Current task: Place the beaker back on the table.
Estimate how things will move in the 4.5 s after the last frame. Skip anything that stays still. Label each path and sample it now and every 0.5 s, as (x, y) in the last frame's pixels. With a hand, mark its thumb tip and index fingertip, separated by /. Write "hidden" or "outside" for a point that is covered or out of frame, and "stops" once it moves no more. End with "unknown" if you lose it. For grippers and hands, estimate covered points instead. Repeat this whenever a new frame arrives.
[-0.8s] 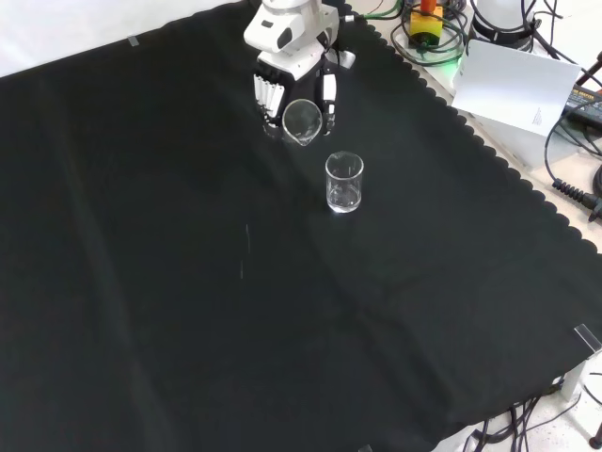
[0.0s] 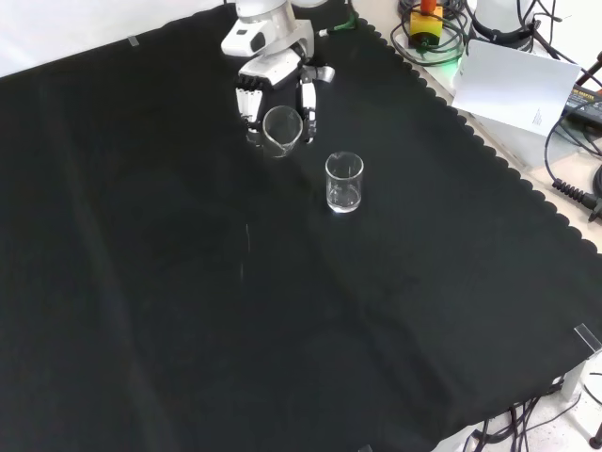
clear glass beaker: (281, 131) (262, 153) (258, 161) (253, 169) (250, 174) (251, 173) (251, 172) (244, 172) stops
robot hand: (309, 141)/(254, 136) (290, 160)/(235, 156) (285, 167)/(231, 165) (280, 175)/(227, 174) (277, 179)/(225, 178) (277, 179)/(226, 177) (277, 179)/(227, 176) (271, 177)/(218, 174) (264, 172)/(212, 168) (268, 164)/(208, 160)

